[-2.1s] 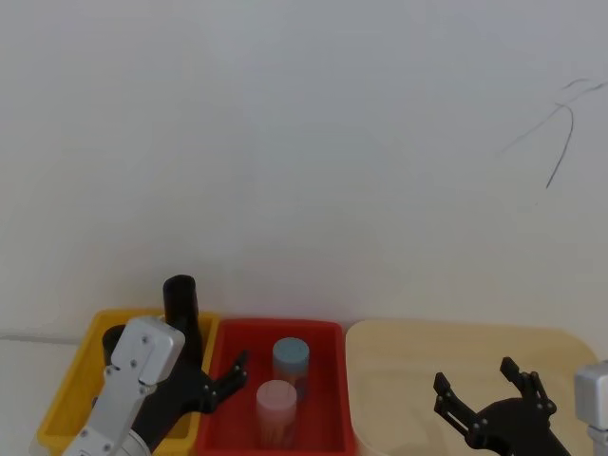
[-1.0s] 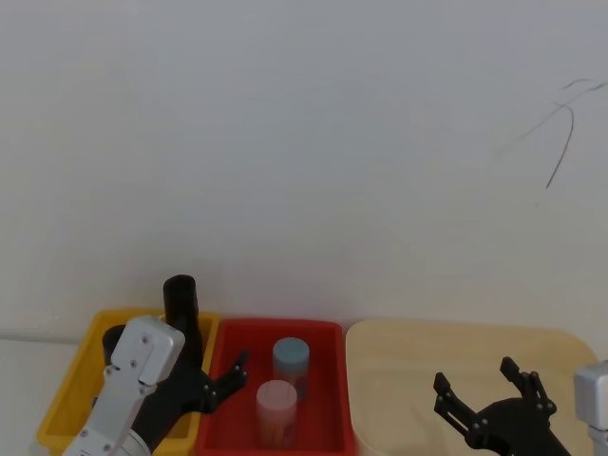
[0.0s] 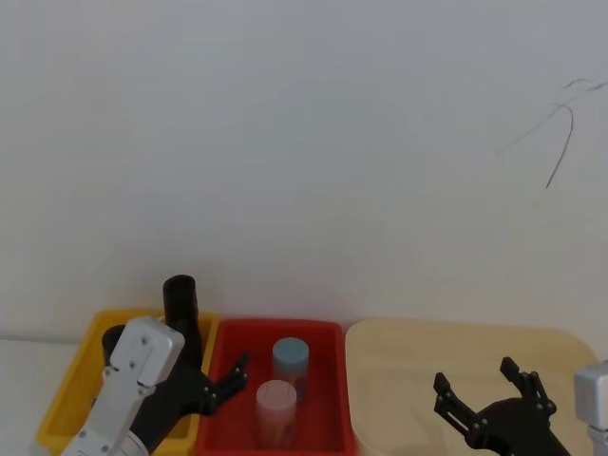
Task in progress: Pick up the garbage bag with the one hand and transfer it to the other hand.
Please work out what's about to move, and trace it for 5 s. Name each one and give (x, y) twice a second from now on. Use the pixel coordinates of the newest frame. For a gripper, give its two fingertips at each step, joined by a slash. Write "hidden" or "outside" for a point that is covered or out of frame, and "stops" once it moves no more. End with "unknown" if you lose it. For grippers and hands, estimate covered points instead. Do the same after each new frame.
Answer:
black garbage bag roll with label: (129, 382) (129, 382) (129, 382) (129, 382) (129, 382) (129, 382) (129, 382) (129, 382) (128, 379) (128, 342) (151, 311)
robot's left gripper: (186, 323)/(244, 357) (153, 346)/(210, 382) (108, 364)/(164, 399) (83, 370)/(138, 400) (81, 359)/(136, 387) (89, 342)/(143, 369) (101, 332)/(154, 358) (118, 334)/(155, 352) (123, 336)/(148, 349) (124, 296)/(145, 310) (141, 239)/(161, 255)
robot's right gripper: (437, 376)/(501, 360) (437, 376)/(501, 360) (437, 376)/(501, 360) (437, 376)/(501, 360) (437, 376)/(501, 360) (437, 376)/(501, 360) (437, 376)/(501, 360) (437, 376)/(501, 360) (437, 377)/(500, 360) (424, 366)/(485, 342) (398, 369)/(453, 332)

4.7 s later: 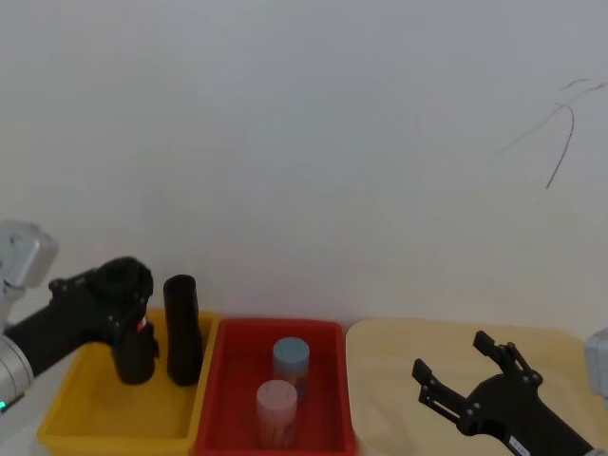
black garbage bag roll with label: (130, 320) (165, 305) (208, 317) (258, 362) (288, 384) (304, 380) (314, 379) (316, 377) (321, 362) (337, 336) (364, 314)
robot's left gripper: (128, 271)/(149, 285) (154, 230)/(174, 247) (214, 254)/(230, 273) (265, 300)/(279, 321) (298, 318)/(312, 340) (318, 317)/(331, 340) (328, 318)/(341, 341) (331, 319)/(345, 342) (328, 309)/(353, 353) (304, 297)/(337, 352) (248, 271)/(284, 315)
robot's right gripper: (415, 364)/(474, 336) (384, 379)/(436, 336) (342, 422)/(383, 360) (296, 450)/(330, 380) (277, 446)/(309, 383) (272, 447)/(304, 388) (272, 440)/(299, 392) (276, 431)/(294, 399) (277, 420)/(296, 389) (291, 393)/(311, 364) (316, 367)/(339, 342)

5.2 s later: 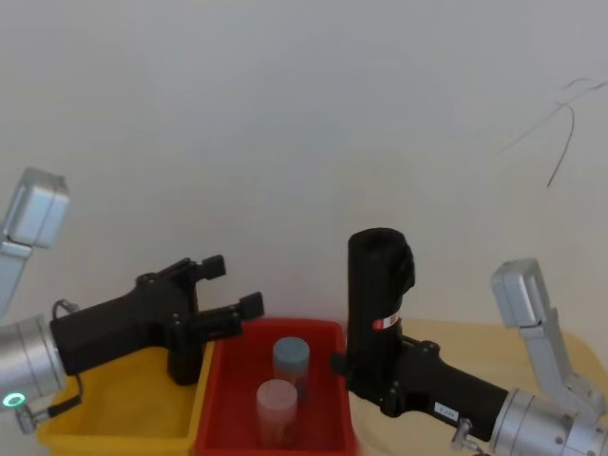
black garbage bag roll with label: (376, 307) (416, 299) (453, 303) (450, 374) (425, 397) (420, 399) stops
robot's left gripper: (223, 263)/(260, 303) (166, 249)/(208, 277) (120, 249)/(172, 271) (96, 263)/(154, 283) (88, 267)/(148, 287) stops
robot's right gripper: (331, 356)/(355, 334) (372, 336)/(399, 320) (415, 333)/(443, 323) (437, 345)/(469, 336) (436, 354)/(487, 341) (424, 355)/(473, 340) (372, 370)/(417, 345) (332, 386)/(375, 353) (308, 391)/(347, 350) (284, 398)/(322, 356) (264, 404)/(303, 367)

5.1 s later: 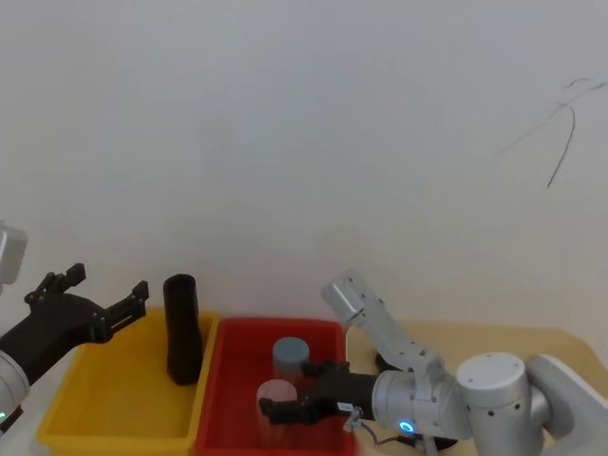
pink-lidded toothpick jar: (276, 414) (276, 414) (276, 414) (277, 413) (281, 403) (314, 359) (369, 314) (446, 334) (468, 358) (475, 383) (483, 407)
robot's right gripper: (260, 404)/(299, 369) (247, 410)/(285, 374) (250, 414)/(288, 378) (254, 413)/(282, 385) (259, 405)/(284, 382) (284, 348)/(312, 327) (353, 293)/(385, 278) (430, 317)/(464, 306) (469, 359)/(511, 348) (473, 368)/(527, 354) (459, 346)/(513, 330)

